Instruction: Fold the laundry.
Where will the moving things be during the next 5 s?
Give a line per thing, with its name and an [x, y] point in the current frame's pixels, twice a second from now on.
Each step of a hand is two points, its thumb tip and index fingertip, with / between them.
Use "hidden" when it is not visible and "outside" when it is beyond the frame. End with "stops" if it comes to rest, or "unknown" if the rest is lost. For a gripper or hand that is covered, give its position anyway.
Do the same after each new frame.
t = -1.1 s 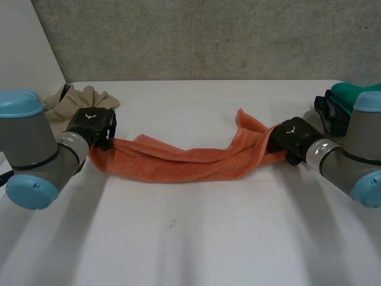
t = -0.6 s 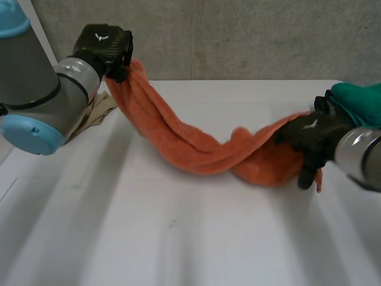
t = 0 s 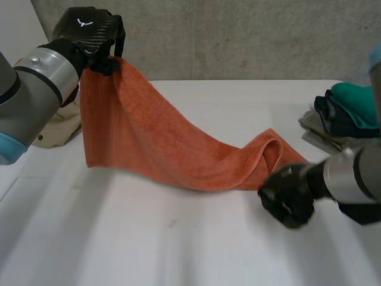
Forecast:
orange towel: [171, 144] [185, 135] [177, 99] [190, 143] [194, 153] [194, 154] [193, 154] [210, 176] [214, 17] [193, 145] [193, 146]
left black robot hand: [114, 69]/[118, 58] [121, 53]/[124, 42] [104, 18]/[106, 7] [110, 139]/[114, 129] [114, 153]/[126, 124] [112, 156]/[124, 135] [107, 172]/[117, 159] [91, 165]/[103, 154] outside [98, 175]/[107, 157] [96, 173]/[108, 149]
right black robot hand: [291, 224]/[268, 209] [239, 140]/[213, 101] [249, 75]/[242, 61] [254, 167]/[243, 151] [281, 170]/[258, 138] [293, 163]/[274, 142] [288, 164]/[280, 156] [319, 198]/[299, 187] [341, 7]/[335, 0] [289, 179]/[273, 160] [294, 183]/[279, 165]

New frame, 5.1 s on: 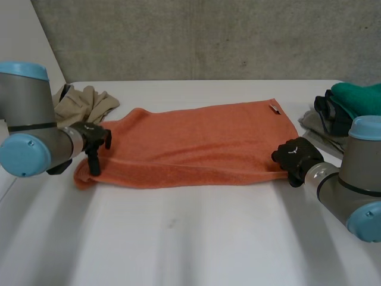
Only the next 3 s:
orange towel: [193, 147] [195, 105] [197, 63] [199, 21] [191, 97] [199, 149] [199, 183]
left black robot hand: [96, 173]/[108, 148] outside outside outside [77, 96]/[80, 86] [68, 155]/[74, 145] [54, 209]/[63, 195]
right black robot hand: [295, 184]/[280, 166] outside outside outside [300, 125]/[294, 116] [319, 191]/[312, 182] [363, 231]/[345, 220]

